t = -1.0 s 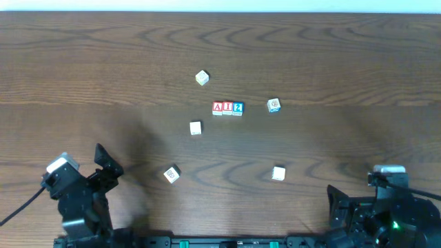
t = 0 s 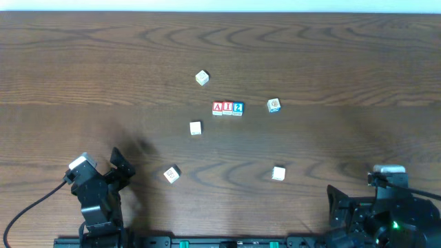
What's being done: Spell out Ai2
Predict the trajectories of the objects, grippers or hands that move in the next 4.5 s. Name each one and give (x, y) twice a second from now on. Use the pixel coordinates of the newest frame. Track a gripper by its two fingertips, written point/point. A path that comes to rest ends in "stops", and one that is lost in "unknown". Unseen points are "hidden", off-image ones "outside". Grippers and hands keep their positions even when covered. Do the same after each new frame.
robot's right gripper: (329, 186)/(374, 185) (329, 186)/(374, 185) (329, 186)/(374, 185) (329, 186)/(374, 185) (330, 176)/(375, 175) (344, 153)/(385, 162) (321, 162)/(356, 172) (317, 166)/(351, 175) stops

